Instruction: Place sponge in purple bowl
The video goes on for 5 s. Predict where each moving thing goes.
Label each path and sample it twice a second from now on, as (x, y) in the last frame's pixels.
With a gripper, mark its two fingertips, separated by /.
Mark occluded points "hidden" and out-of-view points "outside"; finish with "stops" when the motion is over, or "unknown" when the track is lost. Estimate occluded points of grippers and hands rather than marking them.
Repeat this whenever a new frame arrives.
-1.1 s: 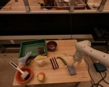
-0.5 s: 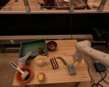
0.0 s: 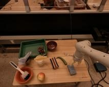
blue-gray sponge: (72, 70) (72, 70) (72, 70) (72, 70) (72, 70) (72, 70) (71, 69) (69, 59) (67, 50) (67, 49) (61, 46)
robot's right gripper: (78, 64)/(70, 65) (78, 64)/(70, 65) (78, 64)/(70, 65) (75, 64)/(67, 67) (74, 65)/(66, 67) (72, 66)/(67, 68) (70, 66)/(70, 66) (68, 60)/(67, 60) (65, 48)/(64, 48) (64, 46)/(64, 47) (59, 43)/(59, 43)

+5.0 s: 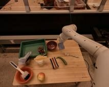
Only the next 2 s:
blue-gray sponge: (61, 46) (57, 40) (55, 39) (52, 40) (52, 41)
robot's right gripper: (59, 43)/(59, 43) (55, 37)/(55, 37) (54, 36)/(53, 36) (53, 37)/(48, 37) (56, 37)/(47, 38)

